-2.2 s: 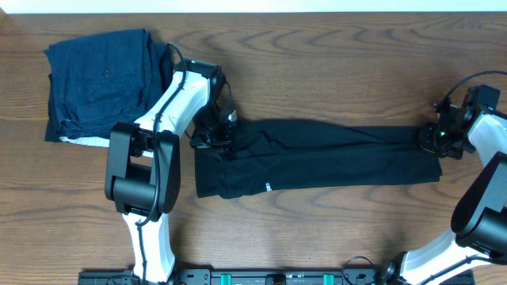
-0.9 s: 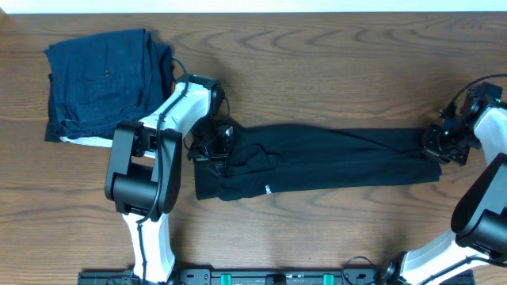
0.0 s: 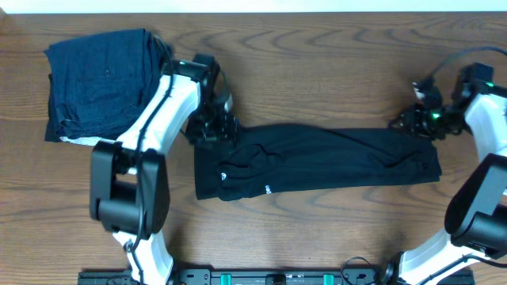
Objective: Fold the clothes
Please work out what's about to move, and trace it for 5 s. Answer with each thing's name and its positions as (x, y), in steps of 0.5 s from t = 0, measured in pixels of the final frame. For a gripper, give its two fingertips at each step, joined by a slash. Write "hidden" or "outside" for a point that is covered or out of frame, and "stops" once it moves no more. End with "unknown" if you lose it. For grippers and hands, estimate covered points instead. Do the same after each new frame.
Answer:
robot's left gripper: (212, 141)/(234, 143) (220, 126)/(237, 128) stops
robot's right gripper: (388, 125)/(399, 128) (347, 136)/(355, 134) (292, 163)/(299, 147) (284, 167)/(288, 153) (273, 167)/(277, 150) (271, 170)/(275, 151) (275, 164)/(275, 161) (269, 175)/(272, 166) (267, 173)/(271, 164) (292, 174)/(296, 163) (305, 172)/(310, 162)

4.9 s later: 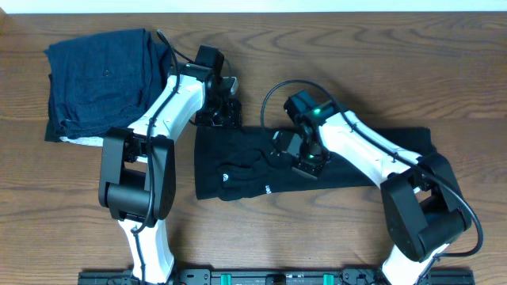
robot's left gripper: (222, 125)/(239, 126) (223, 125)/(240, 126) (223, 125)/(239, 126) (223, 125)/(240, 126) (223, 125)/(239, 126) (223, 124)/(240, 126) (223, 123)/(240, 125) (221, 129)/(238, 131) (238, 131)/(240, 131) (236, 169)/(238, 170) (232, 177)/(233, 177)
robot's right gripper: (303, 174)/(308, 165) (307, 175)/(312, 166) (308, 169)/(308, 169) (310, 174)/(310, 174) (305, 179)/(305, 179) (301, 186)/(311, 174) (287, 177)/(295, 165) (291, 165)/(299, 156) (326, 137)/(341, 130) (343, 133)/(363, 129) (344, 133)/(364, 129)

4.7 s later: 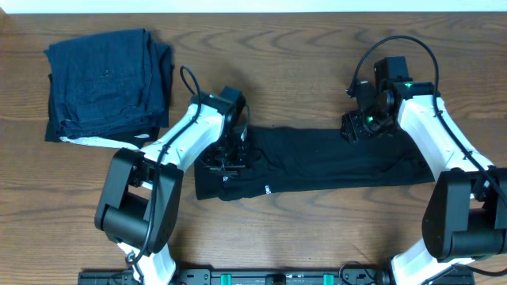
black garment with white logos: (312, 160) (312, 160) (308, 147) (304, 130) (302, 124) (302, 124) (302, 124) (295, 118) (281, 106) (275, 104) (275, 104)
robot's left gripper: (236, 176)/(237, 176) (231, 177)/(233, 177) (224, 140)/(226, 140) (226, 104)/(228, 104) (219, 95)/(225, 95) (237, 99)/(246, 100) (266, 114)/(271, 115) (264, 108)/(269, 109) (231, 91)/(237, 91) (230, 82)/(240, 83) (228, 89)/(239, 90)
robot's right gripper: (343, 133)/(364, 129) (343, 133)/(364, 129) (342, 132)/(363, 128) (333, 132)/(354, 126) (314, 155)/(323, 149) (328, 157)/(336, 152) (338, 149)/(351, 145) (340, 147)/(355, 143) (332, 147)/(347, 142) (328, 146)/(344, 139) (330, 155)/(340, 150)

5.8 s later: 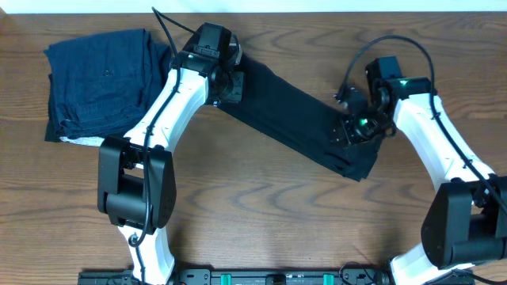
black garment with white logos: (275, 104) (275, 104) (275, 104) (275, 104) (283, 105) (291, 107) (307, 110) (342, 117) (327, 111) (318, 108) (315, 107)
robot's left gripper: (228, 90)/(239, 92) (227, 92)/(238, 93) (222, 93)/(237, 95) (217, 98)/(239, 101) (217, 100)/(239, 103) (217, 99)/(239, 103) (215, 99)/(236, 101) (211, 97)/(234, 97) (207, 97)/(235, 98) (197, 108)/(227, 110) (197, 106)/(228, 108)
robot's right gripper: (331, 142)/(348, 139) (344, 145)/(357, 146) (360, 140)/(385, 151) (359, 148)/(380, 163) (363, 152)/(374, 160) (366, 151)/(367, 152) (419, 157)/(419, 157) (462, 147)/(462, 147) (407, 101)/(407, 101) (352, 106)/(352, 106) (340, 97)/(340, 97)

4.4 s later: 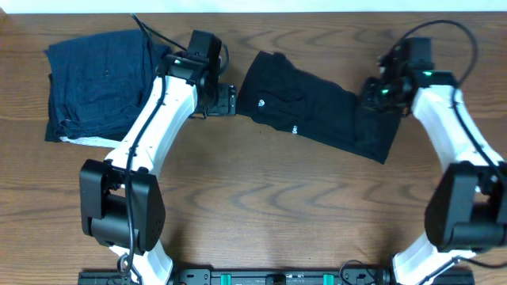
robot's right gripper: (360, 103)/(360, 103) (340, 100)/(340, 100) (337, 94)/(339, 95) (314, 83)/(328, 87) (352, 103)/(353, 104) (338, 116)/(339, 116) (321, 117)/(321, 117) (340, 114)/(341, 115) (326, 118)/(337, 116) (325, 119)/(337, 118) (323, 115)/(336, 114)

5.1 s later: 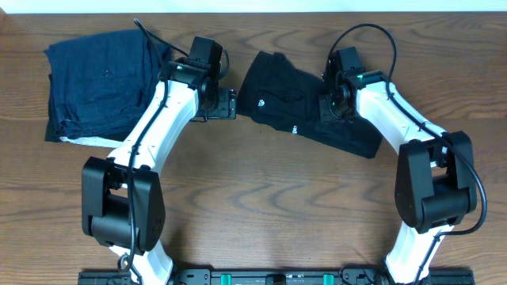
robot's right gripper: (324, 114)/(335, 114) (325, 113)/(325, 113) (314, 112)/(314, 112) (307, 109)/(319, 110) (333, 113)/(333, 113) (333, 131)/(333, 131) (349, 81)/(350, 81) (338, 88)/(339, 88) (353, 69)/(356, 69) (406, 96)/(421, 101) (397, 114)/(412, 121)

